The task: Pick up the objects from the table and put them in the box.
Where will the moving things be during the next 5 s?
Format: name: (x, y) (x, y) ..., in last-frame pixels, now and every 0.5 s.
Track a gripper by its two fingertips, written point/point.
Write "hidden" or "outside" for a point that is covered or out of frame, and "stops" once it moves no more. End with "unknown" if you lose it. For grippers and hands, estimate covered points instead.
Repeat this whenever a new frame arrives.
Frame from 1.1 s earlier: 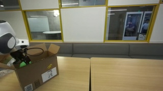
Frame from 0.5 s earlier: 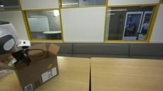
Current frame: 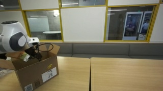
cardboard box: (35, 68) (35, 68) (35, 68) (35, 68) (35, 68) (34, 68) (33, 67) (31, 66) stops
gripper: (40, 60)/(31, 59) (51, 53)/(43, 52) (58, 52)/(50, 51) (59, 58)/(51, 57) (55, 64)/(46, 63) (49, 66)/(41, 64) (42, 68)/(34, 65) (34, 69)/(26, 65) (31, 67)/(24, 62) (40, 68)/(31, 65) (57, 67)/(48, 66)

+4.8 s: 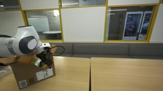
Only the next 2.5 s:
gripper: (50, 68)/(41, 66) (64, 65)/(55, 65) (65, 62)/(56, 61) (56, 59)/(43, 57) (48, 58)/(32, 55) (48, 59)/(32, 56)

